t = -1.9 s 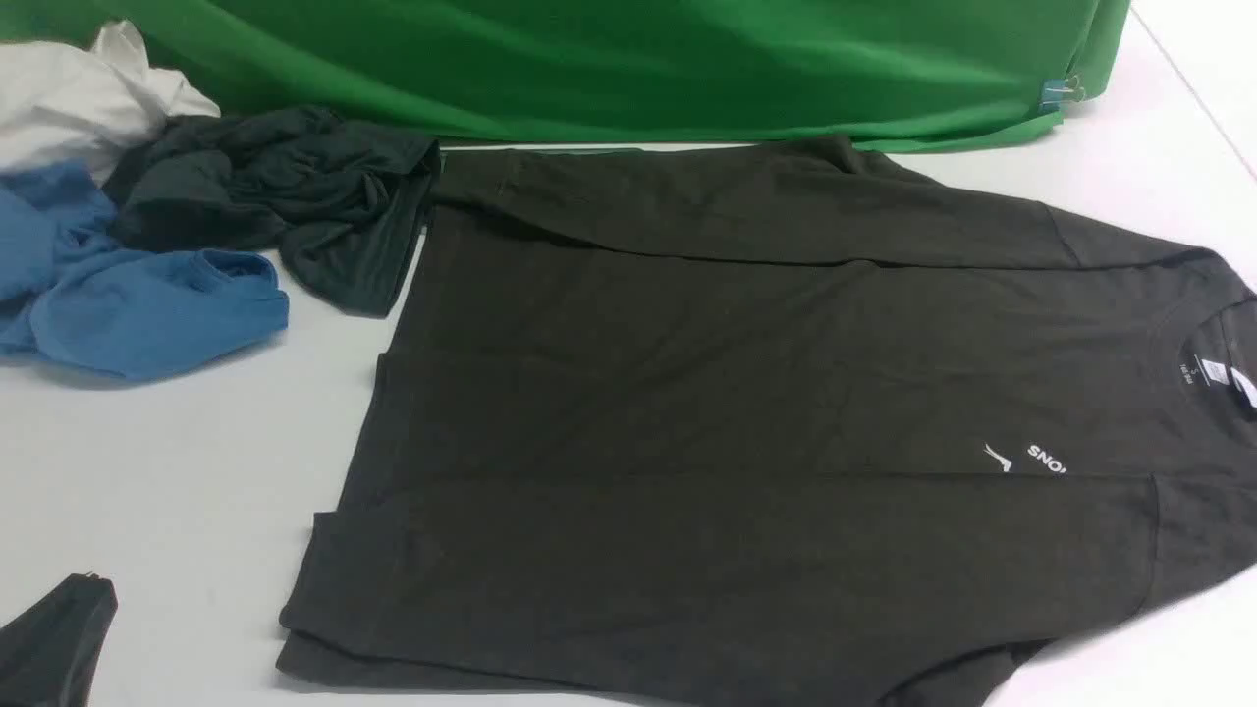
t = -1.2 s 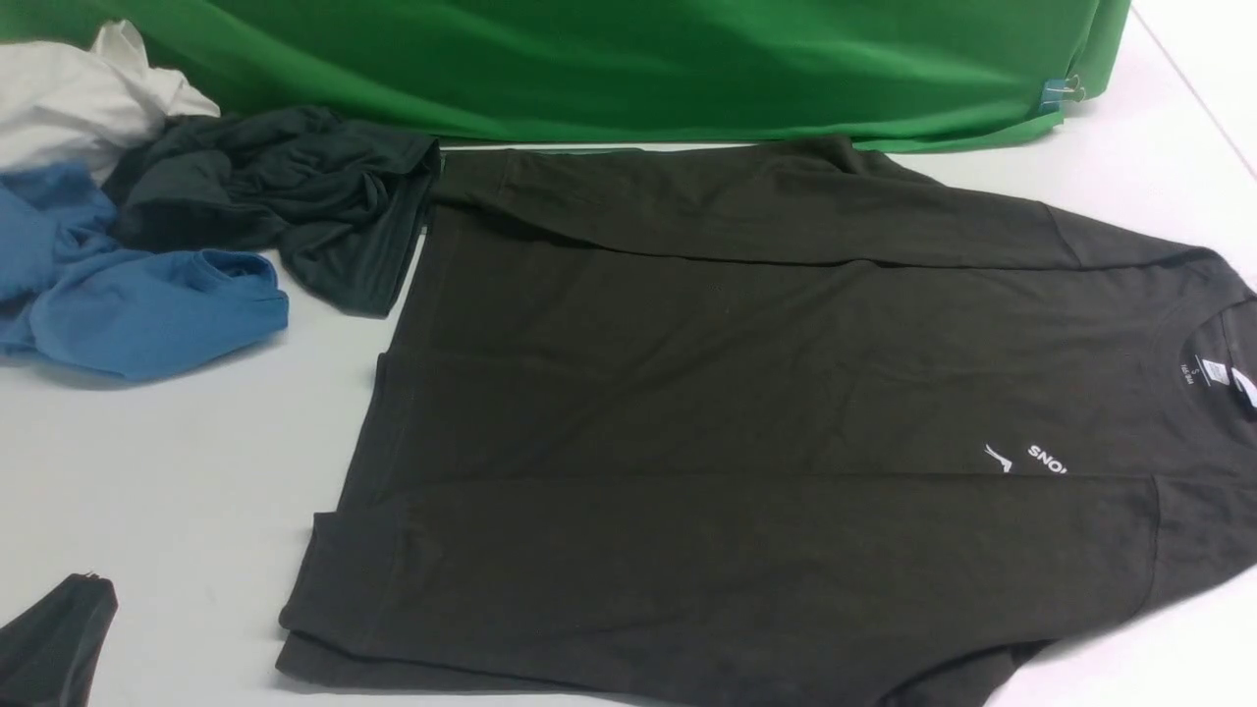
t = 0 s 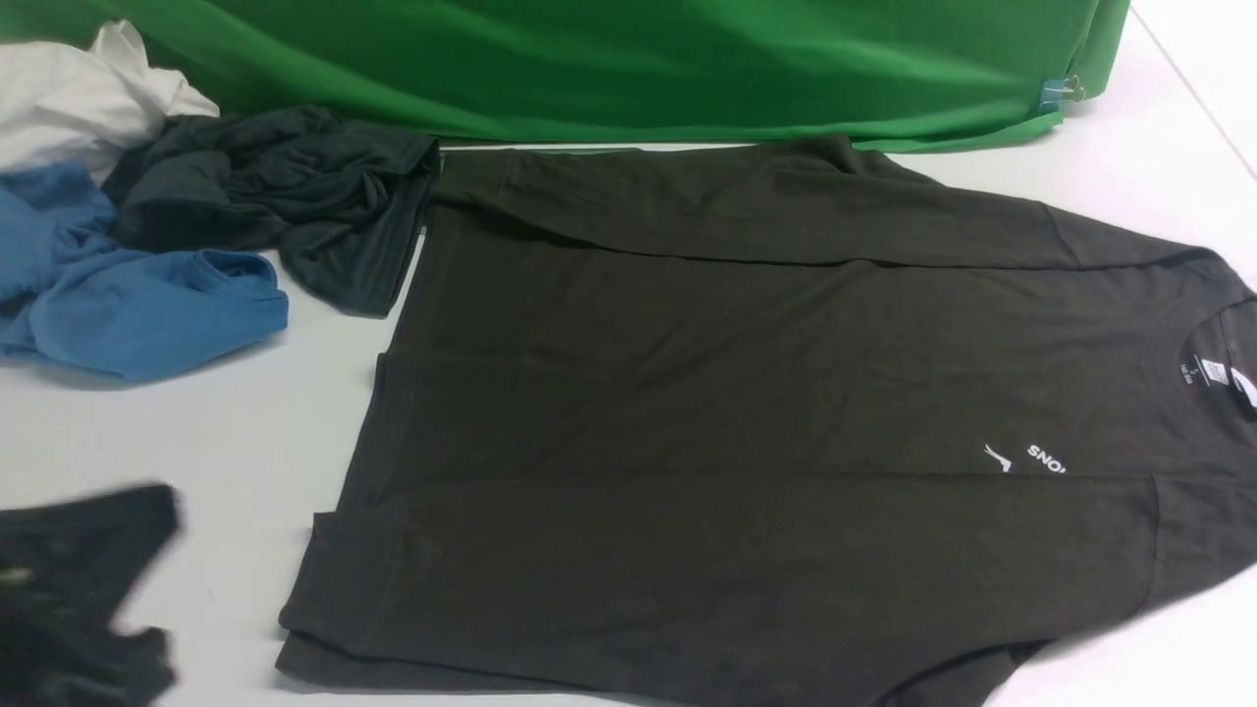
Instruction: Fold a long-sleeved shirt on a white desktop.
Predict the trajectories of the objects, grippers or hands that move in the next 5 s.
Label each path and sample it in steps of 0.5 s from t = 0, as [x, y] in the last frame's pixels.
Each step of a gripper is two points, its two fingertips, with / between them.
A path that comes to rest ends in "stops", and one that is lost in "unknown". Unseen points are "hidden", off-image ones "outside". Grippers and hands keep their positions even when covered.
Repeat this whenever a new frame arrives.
robot's left gripper: [153, 505]/[157, 506] [326, 533]/[329, 535] [427, 636]/[429, 640] [407, 487]/[428, 524] [393, 487]/[417, 532] [401, 478]/[404, 484] [419, 426]/[423, 432] [439, 359]/[443, 365] [447, 302]/[451, 307] [467, 288]/[471, 294] [433, 257]/[482, 318]
robot's right gripper: outside outside outside [1210, 678]/[1226, 610] [1210, 685]/[1227, 616] [1209, 680]/[1225, 610] [1202, 653]/[1220, 585] [1201, 647]/[1220, 583] [1233, 559]/outside [1236, 560]/outside [1131, 600]/[1189, 546]

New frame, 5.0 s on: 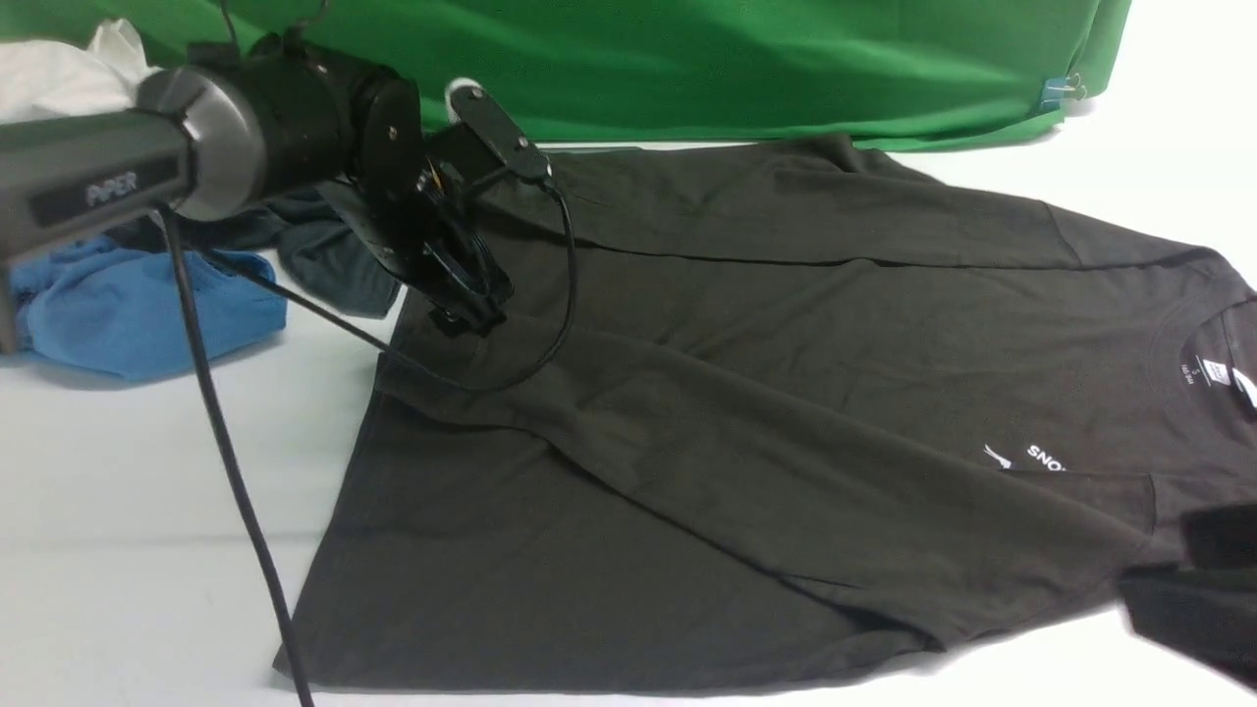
robot's left gripper: [433, 257]/[482, 318] [439, 199]/[442, 200] [449, 645]/[451, 647] [471, 626]/[472, 629] [471, 629]/[473, 632] [494, 536]/[496, 539] [468, 488]/[470, 492] [465, 494]/[467, 498] stops
robot's right gripper: [1131, 600]/[1189, 546] [964, 528]/[1018, 468] [1032, 442]/[1070, 393] [990, 498]/[1027, 455] [987, 474]/[1025, 434] [949, 514]/[984, 470] [930, 476]/[960, 434] [936, 488]/[953, 463] [958, 468]/[961, 465] [970, 429]/[973, 426] [983, 398]/[986, 396]

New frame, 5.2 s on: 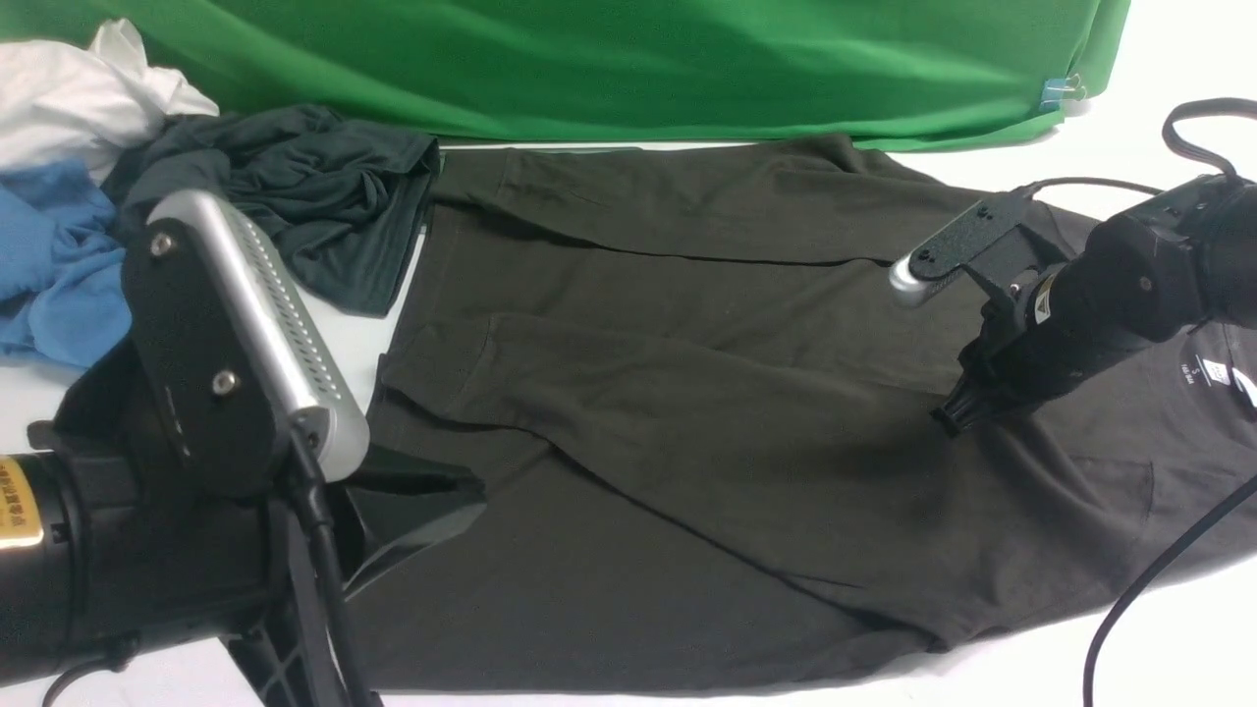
robot's left gripper: [461, 499]/[463, 503] [435, 521]/[437, 525] [486, 384]/[488, 386] [370, 336]/[373, 337] [375, 383]/[418, 396] [389, 382]/[413, 390] [393, 373]/[395, 374] [357, 374]/[360, 376] [344, 343]/[397, 362] [493, 147]/[501, 158] [490, 163]/[496, 220]
robot's right gripper: [971, 397]/[990, 383] [1043, 379]/[1081, 363] [1011, 394]/[1032, 389] [713, 492]/[756, 449] [712, 508]/[751, 467] [713, 508]/[751, 467] [716, 513]/[754, 471] [718, 516]/[756, 474] [774, 492]/[812, 450] [850, 400]/[873, 373] [978, 250]/[1009, 210]

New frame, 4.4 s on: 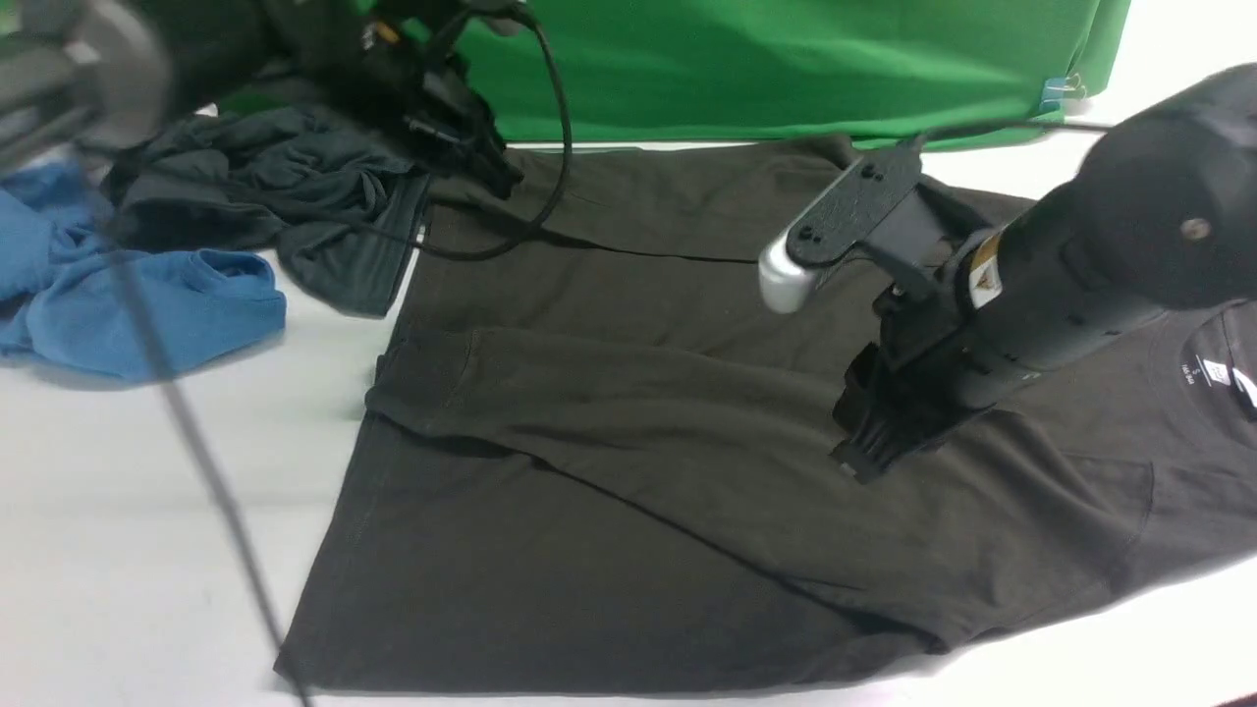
robot's left gripper: [490, 158]/[494, 161] [487, 158]/[495, 215] [500, 183]/[501, 191] [489, 188]/[490, 191] [484, 183]/[485, 186] [472, 279]/[473, 283] [459, 376]/[475, 432] [456, 272]/[460, 278] [380, 627]/[384, 674] [365, 587]/[352, 655] [344, 574]/[344, 578]
robot's right gripper: [848, 424]/[871, 399] [951, 257]/[982, 219] [997, 252]/[1031, 213] [1000, 267]/[1036, 230] [995, 358]/[1028, 321] [994, 357]/[1025, 320] [993, 356]/[1026, 319] [1047, 368]/[1084, 346] [1048, 370]/[1086, 351] [1024, 364]/[1062, 347] [1028, 377]/[1066, 361]

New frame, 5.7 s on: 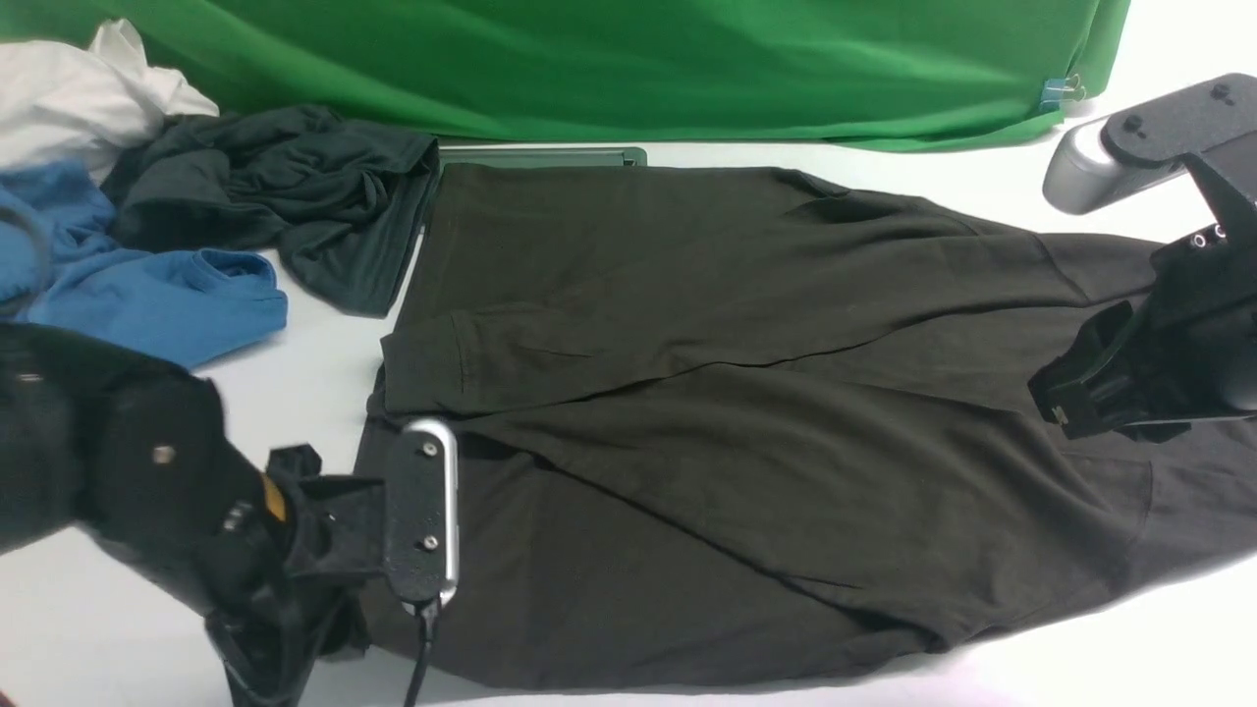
dark long-sleeved shirt: [770, 428] [767, 429] [770, 427] [772, 428] [773, 431] [774, 431] [776, 423] [779, 407] [782, 375] [785, 349] [793, 342]
robot's left gripper: [352, 642]/[352, 645] [383, 634]/[379, 682] [346, 623]/[345, 664] [330, 577]/[331, 582] [358, 575]/[359, 580] [335, 608]/[336, 613] [317, 540]/[318, 545] [344, 420]/[346, 424] [389, 279]/[391, 282] [418, 189]/[420, 192] [439, 190]/[453, 211]
robot's right gripper: [1043, 395]/[1082, 379] [1040, 388]/[1079, 371] [1040, 387]/[1079, 370] [1142, 511]/[1205, 513] [1125, 541]/[1219, 584] [1155, 592]/[1164, 595] outside [1224, 473]/[1232, 476] [1160, 362]/[1166, 364] [1107, 291]/[1113, 293] [1102, 236]/[1152, 246]

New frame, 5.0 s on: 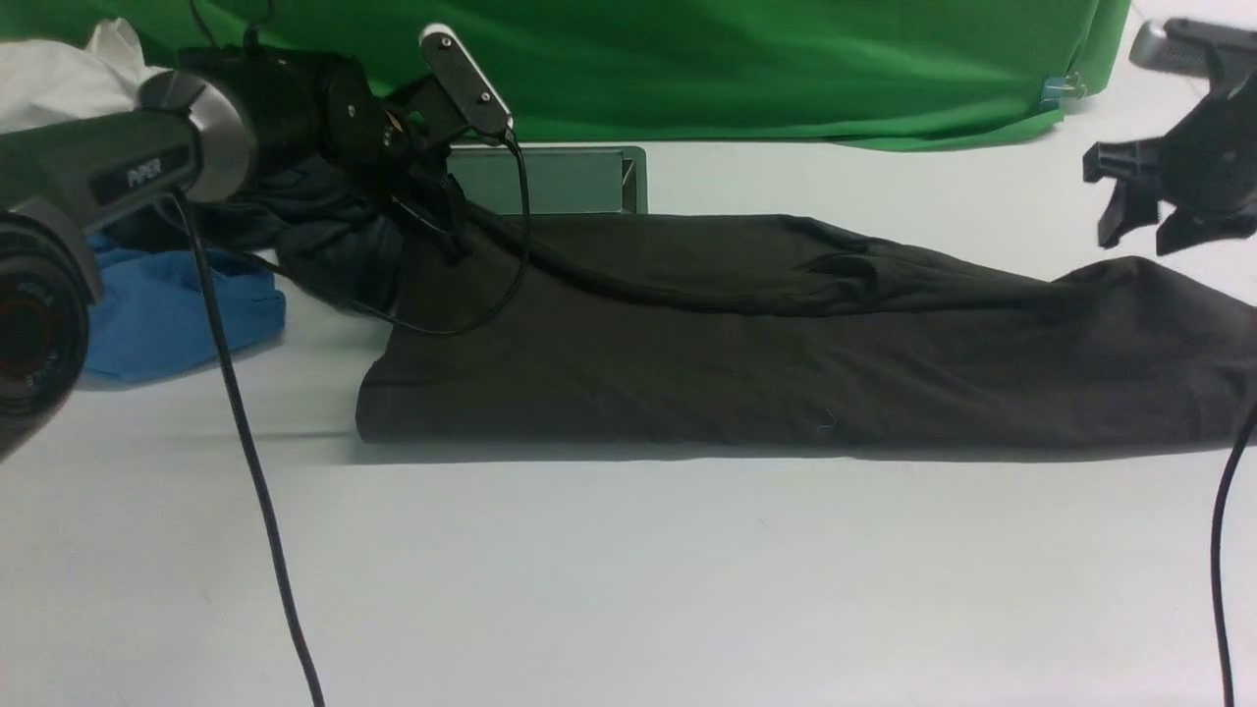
dark long-sleeved shirt: [793, 342] [793, 342] [793, 342] [793, 342] [793, 342] [794, 342] [797, 342] [919, 361] [860, 351] [801, 340] [766, 334]
robot's left gripper: [439, 190]/[453, 211] [426, 121]/[431, 125] [515, 196]/[517, 198] [561, 361]/[563, 363] [617, 312]/[618, 315] [620, 233]/[622, 236] [498, 114]/[501, 118] [318, 283]/[322, 287] [300, 264]/[303, 267] stops
robot's right gripper: [1102, 236]/[1152, 246] [875, 309]/[878, 308] [882, 281]/[885, 280] [976, 166]/[980, 165] [1249, 303]/outside [1222, 370]/outside [1208, 362]/[1222, 365] outside [1082, 56]/[1095, 59] [721, 109]/[733, 111] [577, 222]/[602, 226]

